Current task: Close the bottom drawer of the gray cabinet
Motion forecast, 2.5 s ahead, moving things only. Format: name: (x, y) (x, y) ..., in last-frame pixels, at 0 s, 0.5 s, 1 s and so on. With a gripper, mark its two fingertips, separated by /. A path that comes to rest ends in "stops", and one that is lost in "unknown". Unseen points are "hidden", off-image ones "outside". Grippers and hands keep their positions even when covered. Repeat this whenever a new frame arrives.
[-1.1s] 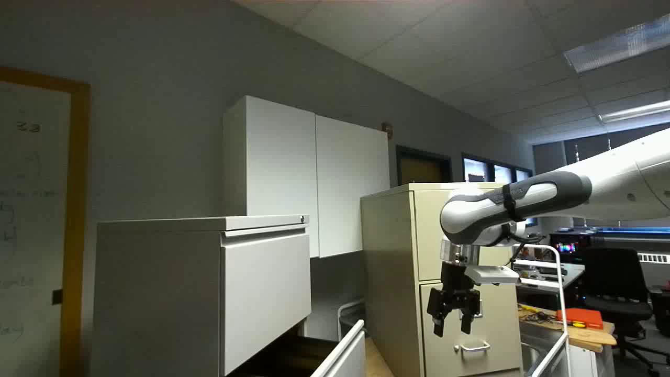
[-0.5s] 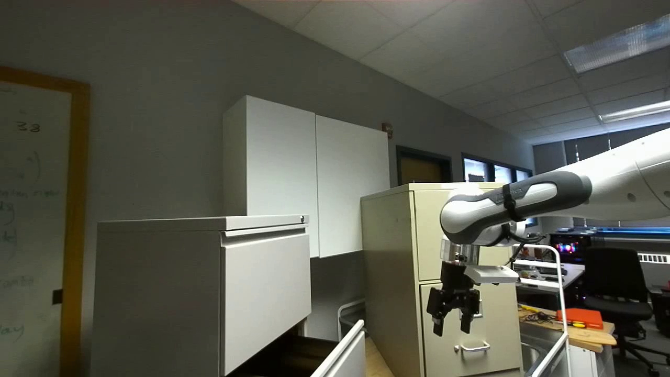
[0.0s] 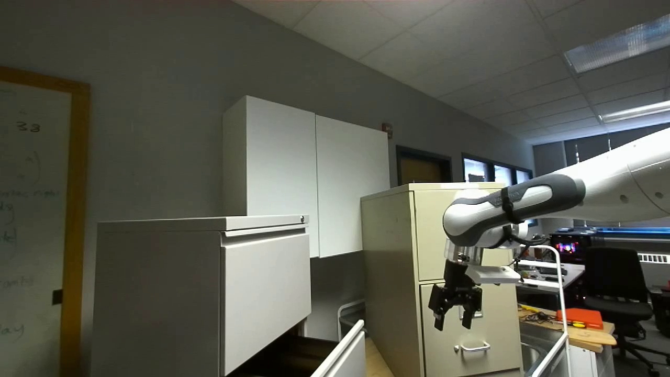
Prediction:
gray cabinet drawer: (319, 358) (319, 358) (319, 358) (318, 358) (310, 357) (297, 356)
gripper: (467, 328)/(441, 329) (430, 328)/(411, 324) (377, 340)/(373, 338) (362, 332)/(361, 332) (348, 331)/(348, 331) (326, 328)/(326, 328)

